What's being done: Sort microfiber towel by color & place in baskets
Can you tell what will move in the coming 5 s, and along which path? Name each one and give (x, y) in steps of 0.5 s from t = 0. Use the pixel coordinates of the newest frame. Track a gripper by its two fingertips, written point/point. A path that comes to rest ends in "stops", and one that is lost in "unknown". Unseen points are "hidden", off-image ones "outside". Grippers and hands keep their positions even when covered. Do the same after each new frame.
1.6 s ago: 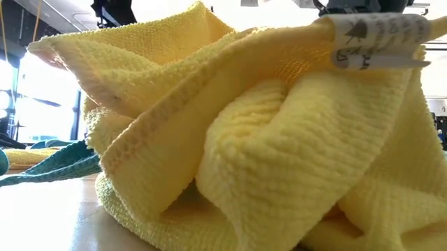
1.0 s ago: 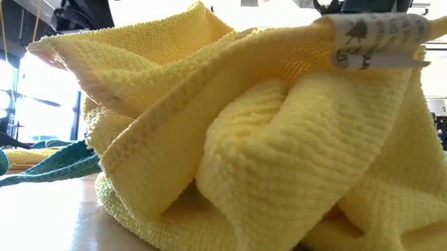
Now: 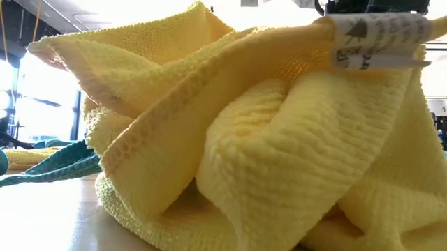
teal microfiber towel: hidden hidden hidden hidden hidden (155, 6) (227, 3) hidden hidden hidden hidden
robot's left gripper: outside outside outside outside outside outside outside (216, 45)/(216, 45) (214, 95)/(215, 95) (216, 134)/(228, 135) (211, 109)/(227, 109)
robot's right gripper: (356, 104)/(356, 104) (358, 104)/(358, 104) (356, 104)/(356, 104) (355, 103)/(355, 103) (347, 100)/(347, 100) (347, 100)/(347, 100) (347, 100)/(347, 100) (347, 100)/(347, 100) (349, 100)/(349, 100) (361, 102)/(361, 102) (374, 106)/(374, 106)

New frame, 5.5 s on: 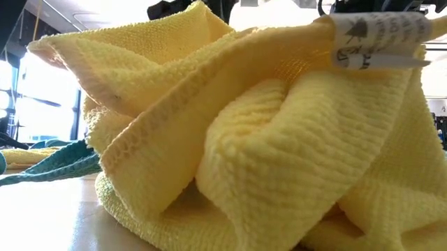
yellow towel with white tag: (203, 105) (203, 105) (203, 105) (203, 105) (203, 105) (203, 105) (218, 70) (246, 36) (308, 43) (358, 63) (356, 71)
robot's left gripper: (208, 55)/(222, 50) (225, 43)/(232, 35) (188, 52)/(186, 47) (124, 48)/(120, 41) (107, 44)/(101, 35) (105, 43)/(98, 33) (105, 43)/(98, 33) (110, 40)/(104, 30) (135, 29)/(133, 19) (165, 23)/(168, 14) (168, 28)/(173, 18)
robot's right gripper: (372, 106)/(372, 106) (390, 96)/(390, 96) (380, 34)/(380, 34) outside (286, 63)/(292, 72) (243, 81)/(261, 89) (240, 66)/(242, 68) outside (319, 9)/(319, 9) (347, 29)/(347, 29) (349, 44)/(349, 44)

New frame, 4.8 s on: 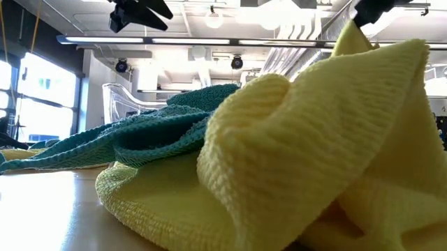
robot's left gripper: (168, 28)/(172, 18) (168, 29)/(173, 20) (169, 32)/(174, 22) (171, 41)/(177, 32) (172, 42)/(178, 32) (172, 42)/(178, 32) (172, 42)/(178, 32) (161, 60)/(167, 54) (133, 89)/(138, 89) (108, 120)/(115, 121) (105, 140)/(111, 141)
robot's right gripper: (346, 40)/(346, 40) (349, 36)/(349, 36) (345, 68)/(345, 68) (332, 114)/(332, 114) (332, 150)/(332, 150) (331, 165)/(331, 165) (331, 154)/(331, 152) (327, 116)/(329, 116) (326, 73)/(326, 74) (317, 63)/(317, 63) (309, 71)/(309, 71)

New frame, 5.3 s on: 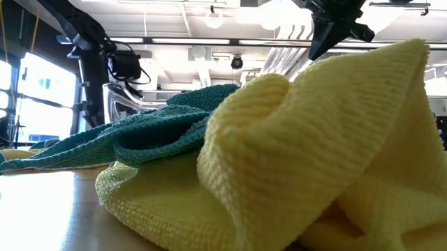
teal microfiber towel: hidden (108, 115) (141, 56) (187, 31) (201, 43) (199, 71) (193, 85) (188, 100) (187, 112) (194, 114) (197, 110)
robot's left gripper: (107, 140)/(108, 140) (115, 92)/(116, 92) (136, 25)/(136, 25) outside outside (195, 25)/(195, 25) (200, 81)/(200, 81) (171, 107)/(171, 107) (181, 137)/(181, 137) (185, 132)/(185, 132) (185, 121)/(189, 121)
robot's right gripper: (309, 71)/(309, 71) (308, 95)/(308, 95) (305, 96)/(305, 96) (336, 72)/(336, 72) (353, 80)/(353, 80) (359, 90)/(359, 90) (360, 92)/(360, 92) stops

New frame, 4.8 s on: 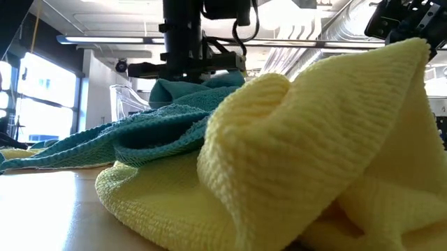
teal microfiber towel: (196, 110) (197, 110) (196, 110) (194, 116) (193, 123) (193, 124) (193, 115) stops
robot's left gripper: (187, 122)/(188, 122) (181, 116)/(194, 115) (202, 52)/(215, 45) (212, 80)/(228, 72) (189, 154)/(200, 154) (195, 121)/(206, 119) (187, 55)/(194, 52) (157, 66)/(161, 64) (125, 54)/(126, 52) (120, 40)/(120, 37) (120, 40)/(120, 37)
robot's right gripper: (362, 94)/(362, 94) (362, 94)/(362, 94) (361, 93)/(361, 93) (354, 90)/(354, 90) (354, 90)/(354, 90) (354, 90)/(354, 90) (341, 71)/(341, 71) (275, 50)/(275, 50) (230, 91)/(233, 92) (218, 123)/(223, 120) (224, 134)/(225, 134)

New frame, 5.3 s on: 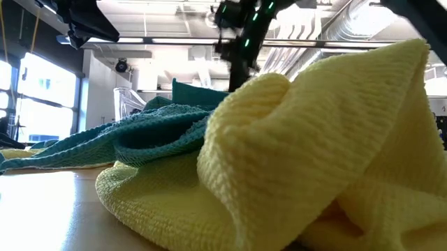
yellow microfiber towel: hidden (274, 73) (331, 52) (344, 85) hidden hidden hidden hidden hidden hidden hidden
robot's left gripper: (120, 40)/(120, 37) (121, 39)/(121, 37) (129, 39)/(129, 36) (138, 42)/(139, 39) (144, 43)/(145, 40) (146, 40)/(147, 37) stops
robot's right gripper: (230, 101)/(230, 101) (280, 41)/(280, 41) (331, 17)/(331, 17) (331, 52)/(331, 52) (350, 80)/(350, 80) (337, 131)/(337, 131) (339, 162)/(339, 162) (336, 162)/(336, 162) (336, 128)/(337, 129) (338, 117)/(341, 117) (324, 73)/(325, 73)

